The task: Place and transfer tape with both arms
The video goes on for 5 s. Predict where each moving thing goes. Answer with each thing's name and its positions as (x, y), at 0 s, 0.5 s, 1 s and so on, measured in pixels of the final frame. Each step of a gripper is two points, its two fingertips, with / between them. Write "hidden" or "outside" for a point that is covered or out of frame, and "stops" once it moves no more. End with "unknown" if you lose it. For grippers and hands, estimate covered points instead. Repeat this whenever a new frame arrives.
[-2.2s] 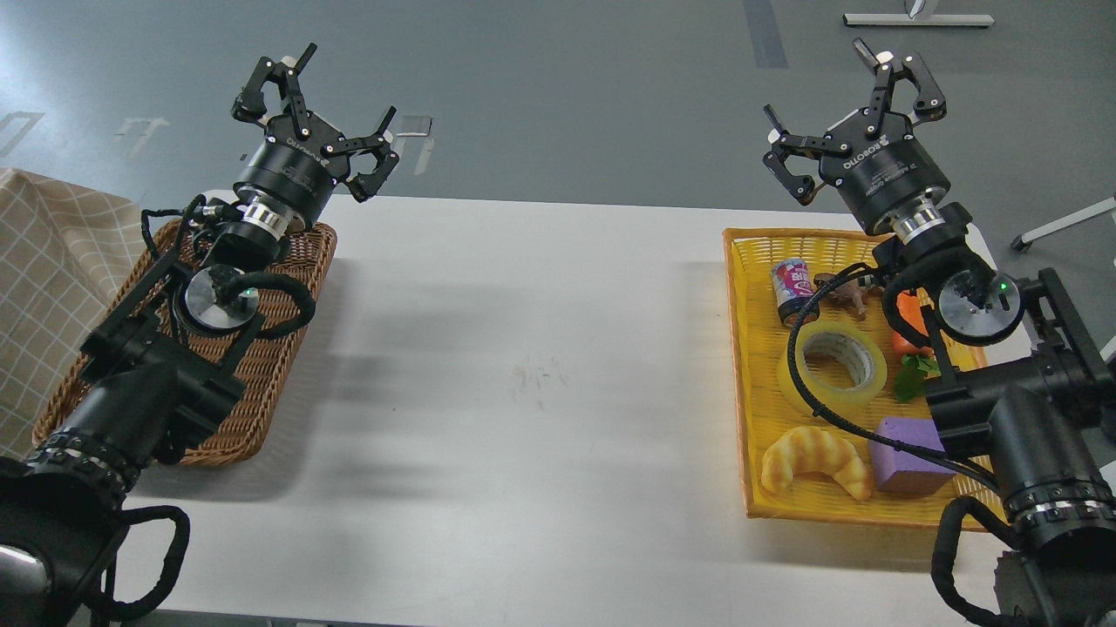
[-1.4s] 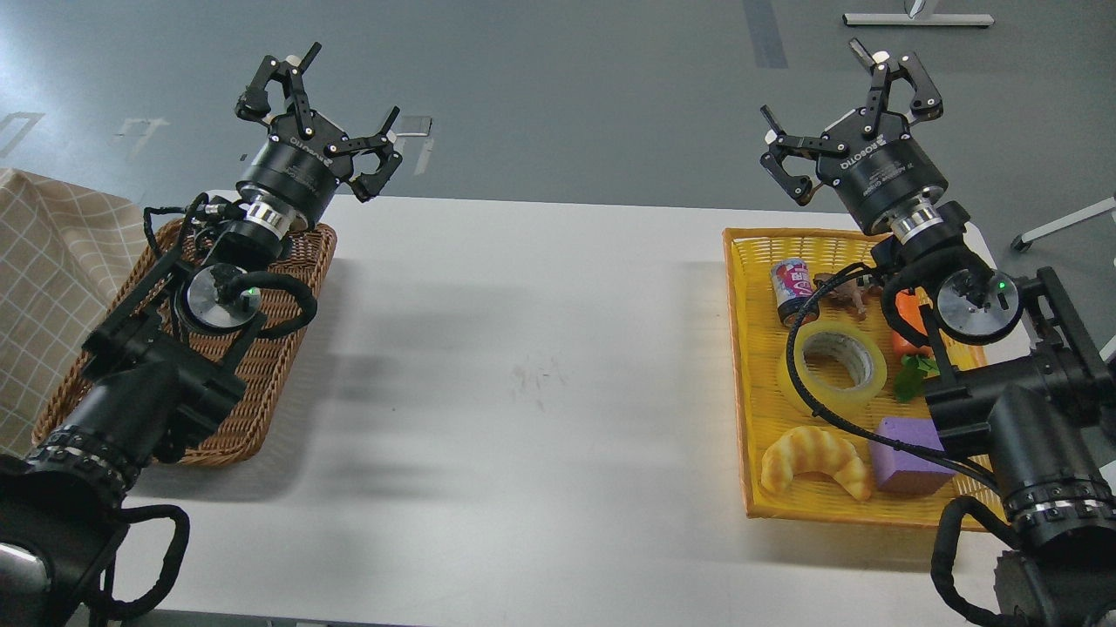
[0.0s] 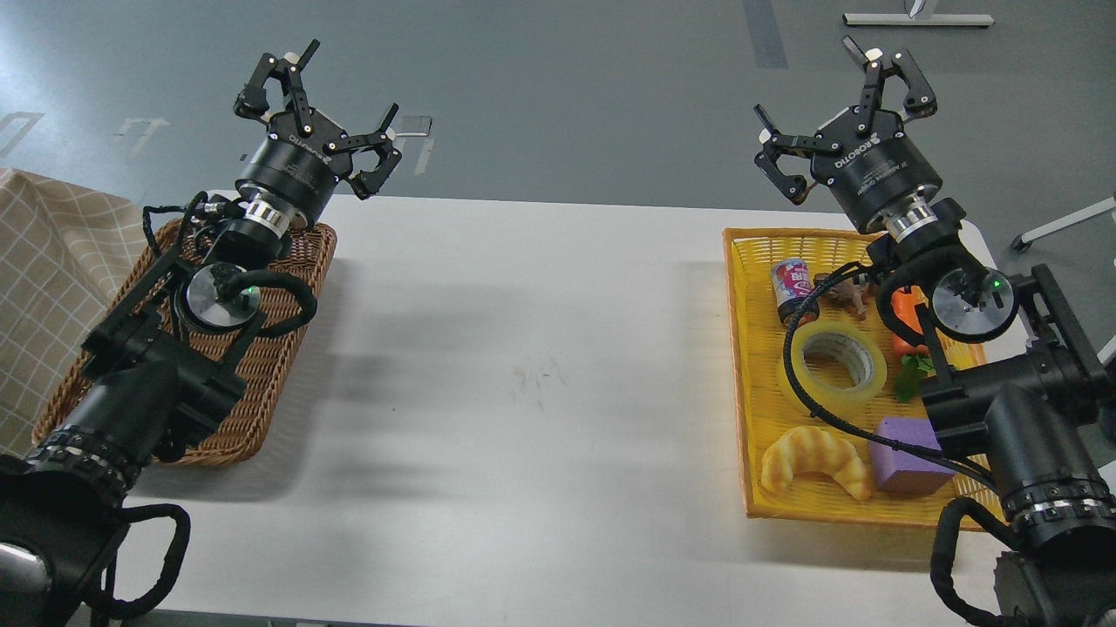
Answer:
robot's left gripper: (314, 47)/(387, 103) (314, 42)/(388, 99) (313, 42)/(387, 99) (316, 43)/(389, 100) (317, 42)/(390, 100) (317, 45)/(390, 103) (315, 43)/(388, 100) (309, 37)/(384, 95) (311, 18)/(388, 77) (314, 11)/(392, 71) (317, 9)/(394, 70)
robot's right gripper: (847, 39)/(765, 101) (840, 42)/(759, 105) (820, 47)/(743, 111) (779, 53)/(715, 128) (818, 103)/(815, 179) (835, 176)/(885, 213) (859, 207)/(921, 230) (859, 211)/(921, 234) (858, 219)/(922, 238) (854, 251)/(923, 257) (851, 318)/(921, 311)

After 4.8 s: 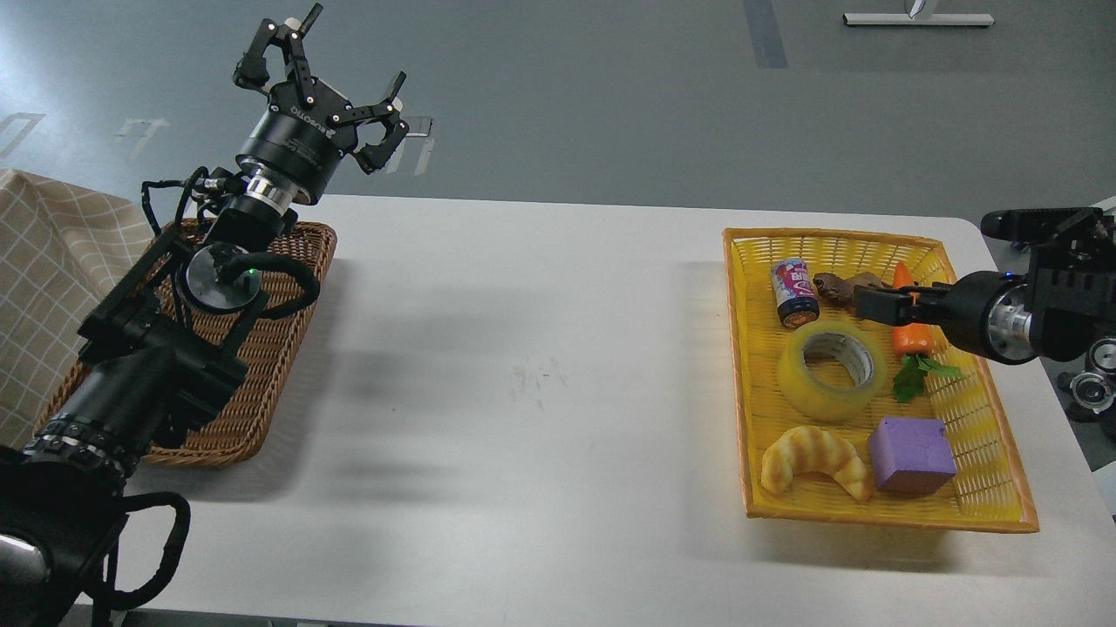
yellow tape roll: (832, 369) (832, 369) (832, 369) (825, 365) (806, 353) (794, 313) (700, 233) (601, 278) (562, 336) (544, 351) (541, 371)
robot's right gripper: (856, 301)/(927, 298) (837, 337)/(905, 330) (834, 355)/(892, 347) (827, 354)/(858, 350) (834, 339)/(834, 339) (837, 306)/(837, 306) (753, 192)/(753, 192) (617, 259)/(617, 259) (583, 317)/(583, 317) (569, 325)/(569, 325) (567, 347)/(567, 347)

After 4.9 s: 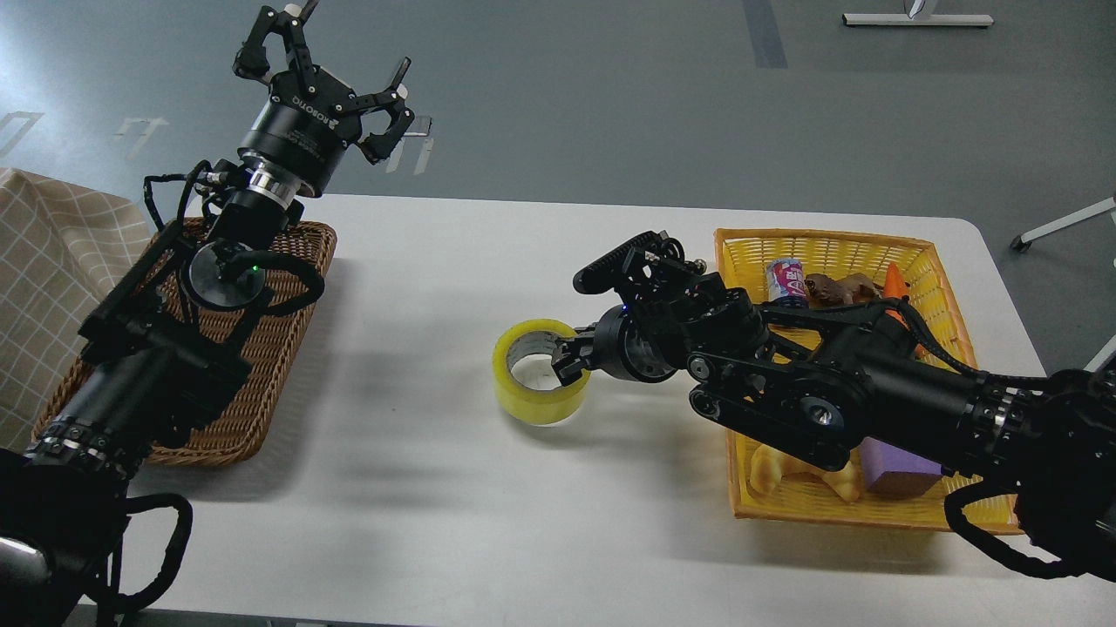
robot's left gripper: outside/(398, 57) outside/(397, 57) outside/(397, 57) outside/(400, 57) (320, 2)/(400, 62) (325, 8)/(404, 69) (331, 14)/(407, 77) (318, 6)/(396, 69) (321, 13)/(398, 78) (312, 5)/(393, 72) (307, 13)/(384, 80)
robot's right gripper: (567, 347)/(567, 347) (571, 349)/(571, 349) (574, 350)/(574, 350) (549, 371)/(606, 338) (532, 323)/(593, 290) (623, 143)/(694, 132) outside/(810, 63) outside/(927, 18) (1004, 5)/(894, 76) (965, 20)/(868, 87) (959, 38)/(865, 100)

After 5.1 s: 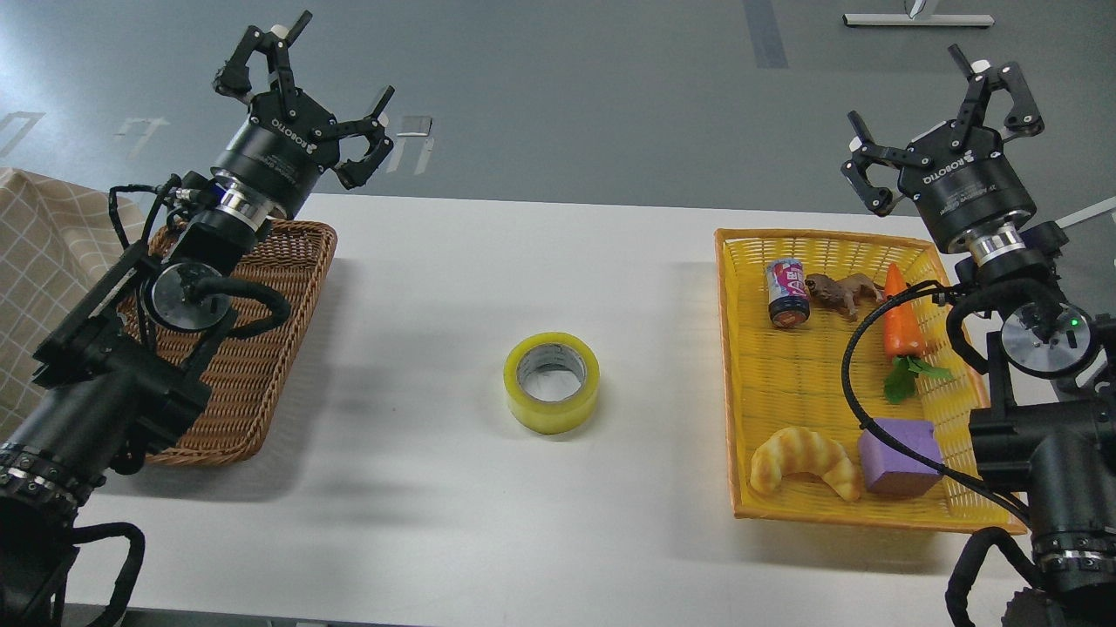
yellow tape roll: (551, 381) (551, 381) (551, 381) (551, 381) (551, 381) (551, 381) (551, 381) (551, 381) (551, 381) (551, 381) (549, 341)
robot's left gripper: (305, 19)/(382, 86) (309, 43)/(384, 106) (298, 19)/(364, 93) outside/(385, 62) (485, 180)/(426, 180) (561, 260)/(502, 235) (560, 320)/(503, 290) (560, 362)/(506, 329) (551, 365)/(504, 337) (525, 355)/(525, 355) (529, 327)/(529, 327)
robot's right gripper: (956, 47)/(862, 106) (934, 51)/(843, 112) (933, 55)/(843, 116) (920, 75)/(834, 135) (913, 97)/(830, 155) (910, 102)/(828, 159) (909, 107)/(828, 164) (908, 110)/(828, 166) stops

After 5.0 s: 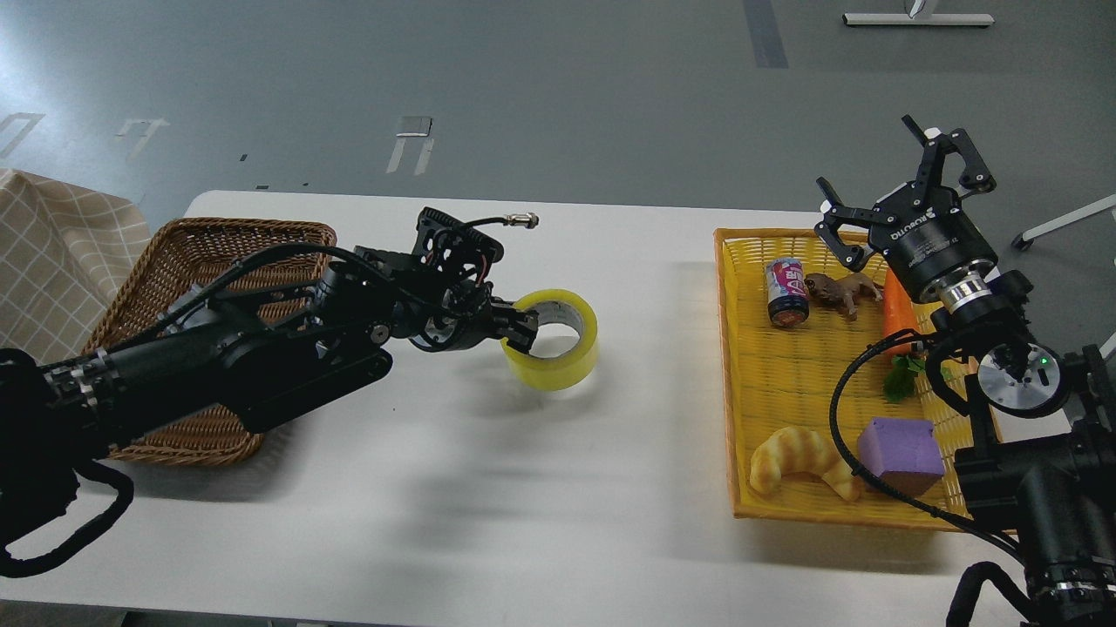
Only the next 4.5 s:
yellow tape roll: (549, 340) (485, 248) (348, 212) (235, 235) (197, 293) (196, 333) (201, 336) stops
robot's left gripper: (528, 324)/(528, 324) (470, 230)/(470, 230) (318, 189)/(318, 189) (193, 217)/(193, 217) (162, 287)/(162, 287) (162, 323)/(155, 324) (190, 315)/(131, 325) (198, 57)/(163, 104) outside outside/(358, 17)
robot's right gripper: (909, 118)/(828, 173) (909, 113)/(829, 169) (909, 111)/(828, 167) (899, 113)/(820, 170) (893, 118)/(815, 175) (893, 121)/(815, 178) (893, 120)/(816, 177) (895, 106)/(816, 164) (899, 39)/(814, 105) (877, 1)/(795, 75)

